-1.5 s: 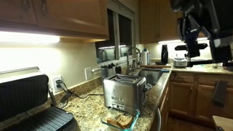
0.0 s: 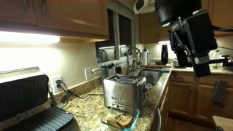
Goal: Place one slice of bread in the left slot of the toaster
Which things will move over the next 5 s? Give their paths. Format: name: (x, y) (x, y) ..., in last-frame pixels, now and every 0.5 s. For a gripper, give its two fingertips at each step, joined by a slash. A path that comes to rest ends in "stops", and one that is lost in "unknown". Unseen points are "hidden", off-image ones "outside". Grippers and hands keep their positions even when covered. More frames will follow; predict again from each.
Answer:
gripper: (184, 66)/(201, 75) (170, 74)/(180, 87) (155, 80)/(158, 94) (144, 85)/(144, 99) (133, 90)/(130, 104) (126, 94)/(120, 108) (121, 99)/(114, 112) (119, 103)/(111, 117) (119, 107)/(111, 121) (119, 110)/(111, 124) (118, 112)/(112, 124)

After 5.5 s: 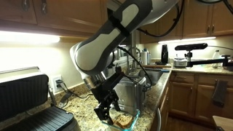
slice of brown bread: (116, 123) (116, 123) (116, 123) (114, 121) (113, 119) (112, 114) (114, 101) (116, 88) (120, 77) (126, 72) (129, 70)
gripper: (119, 112)/(112, 124) (119, 112)/(112, 127) (119, 115)/(114, 127) (118, 119)/(116, 123) (116, 119)/(115, 122) (110, 107)/(109, 109) (111, 99)/(110, 101) (114, 84)/(113, 86) (122, 71)/(120, 72) (128, 67)/(126, 68) (130, 65)/(129, 66)

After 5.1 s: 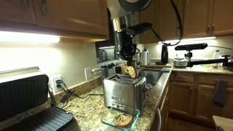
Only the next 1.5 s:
gripper: (131, 65)/(129, 66) (131, 63)/(130, 64) (128, 65)/(127, 66) (126, 67)/(125, 68)

